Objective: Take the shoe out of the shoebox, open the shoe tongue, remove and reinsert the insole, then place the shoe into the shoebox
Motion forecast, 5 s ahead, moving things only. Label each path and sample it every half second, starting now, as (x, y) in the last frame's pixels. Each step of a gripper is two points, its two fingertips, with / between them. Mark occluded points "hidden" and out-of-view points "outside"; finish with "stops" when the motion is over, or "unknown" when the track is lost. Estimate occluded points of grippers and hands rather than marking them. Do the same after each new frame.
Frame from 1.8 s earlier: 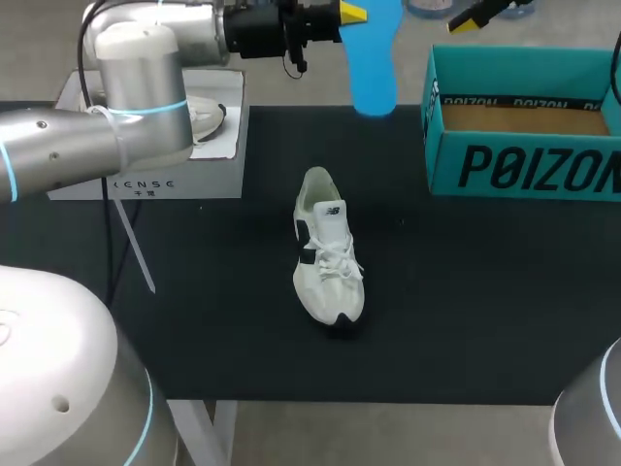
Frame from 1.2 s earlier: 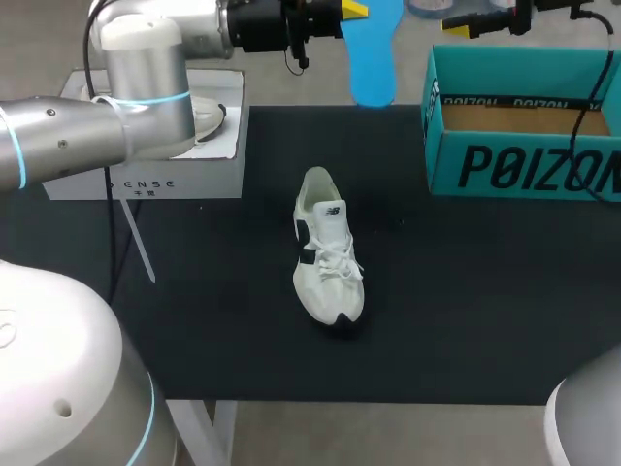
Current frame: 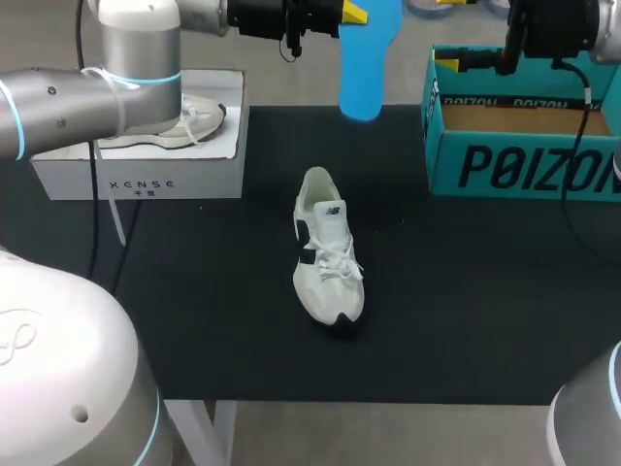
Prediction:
blue and black insole: (368, 33) (368, 34) (377, 44) (378, 45) (378, 45) (379, 39) (379, 30) (380, 21) (381, 22) (386, 37) (384, 23)
left gripper: (368, 18)/(367, 23) (367, 16)/(366, 21) (380, 20)/(378, 24) (379, 23)/(377, 26) (377, 25)/(376, 28) (375, 28)/(374, 29) (374, 31)/(372, 30) (373, 33)/(371, 28) (371, 31)/(370, 19) (373, 43)/(378, 34) (375, 30)/(379, 24)

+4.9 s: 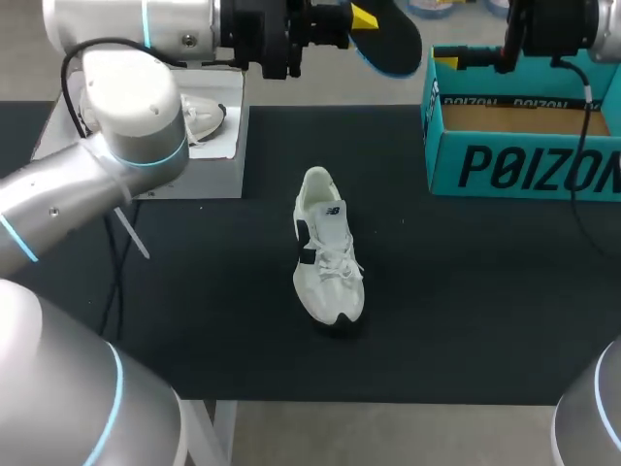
blue and black insole: (384, 24) (384, 20) (389, 15) (395, 14) (397, 14) (395, 11) (389, 8) (382, 7) (376, 8) (370, 9) (360, 13)
left gripper: (375, 30)/(378, 24) (378, 29)/(381, 25) (384, 26)/(387, 21) (390, 24)/(393, 19) (379, 38)/(385, 9) (328, 85)/(345, 29) (262, 129)/(288, 67) (225, 145)/(253, 86) (205, 150)/(233, 94) (186, 155)/(214, 103) (186, 159)/(213, 107)
right gripper: (432, 56)/(436, 0) (422, 55)/(419, 1) (416, 47)/(411, 11) (411, 36)/(407, 22) (407, 29)/(405, 23) (405, 23)/(403, 17) (399, 18)/(397, 13) (392, 17)/(390, 12) (386, 18)/(384, 13) (380, 19)/(378, 14) (370, 26)/(368, 21)

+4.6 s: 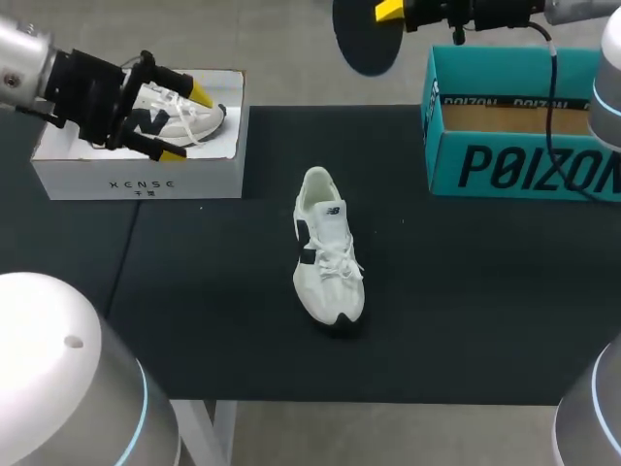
blue and black insole: (368, 10) (358, 14) (355, 16) (346, 34) (333, 62) (319, 91) (317, 105) (314, 120) (317, 130) (321, 143) (323, 165)
right gripper: (377, 19)/(376, 15) (368, 27)/(366, 22) (365, 30)/(363, 25) (356, 52)/(354, 48) (342, 88)/(341, 83) (329, 123)/(328, 118) (325, 139)/(324, 134) (321, 154)/(320, 150) (324, 163)/(323, 159) (328, 172)/(327, 168) (330, 190)/(329, 188)

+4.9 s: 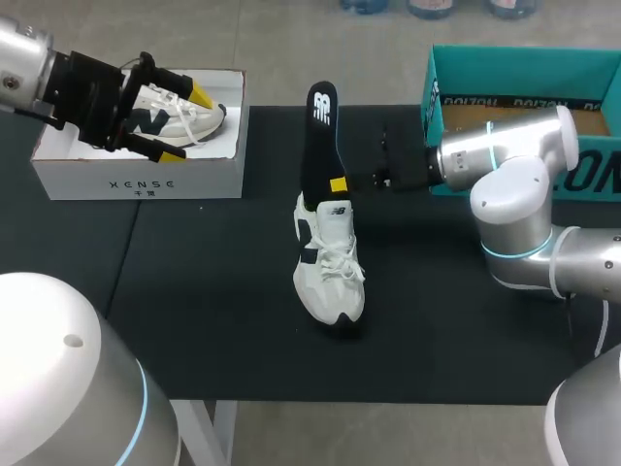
blue and black insole: (323, 162) (324, 177) (324, 183) (324, 189) (321, 193) (321, 201) (325, 221) (324, 221) (327, 246) stops
right gripper: (331, 188)/(330, 185) (329, 199)/(328, 196) (327, 197)/(326, 194) (327, 201)/(326, 198) (323, 194)/(322, 190) (320, 188)/(319, 184) (323, 206)/(322, 203) (321, 188)/(320, 184) (324, 213)/(322, 210) (322, 211)/(320, 208) (320, 209)/(318, 206)

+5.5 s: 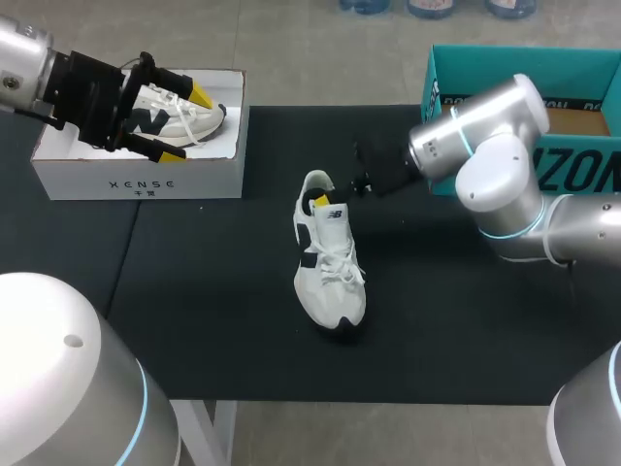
right gripper: (317, 207)/(315, 204) (319, 198)/(318, 195) (322, 190)/(320, 187) (327, 187)/(325, 184) (334, 186)/(331, 183) (329, 196)/(329, 194) (324, 206)/(327, 205) (319, 216)/(325, 216) (316, 210)/(324, 209) (317, 212)/(324, 211) (322, 211)/(329, 210)

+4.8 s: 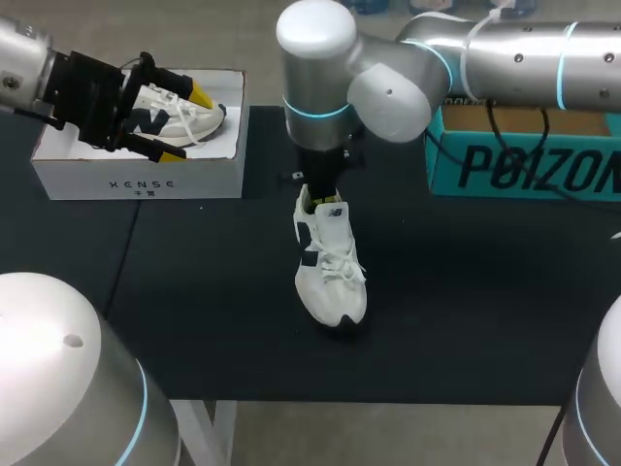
right gripper: (317, 207)/(326, 206) (326, 213)/(332, 212) (323, 216)/(337, 214) (313, 218)/(344, 214) (308, 218)/(347, 212) (302, 219)/(351, 210) (310, 224)/(347, 217) (327, 232)/(339, 230) (323, 220)/(329, 218) (323, 195)/(327, 192) (323, 195)/(325, 192)

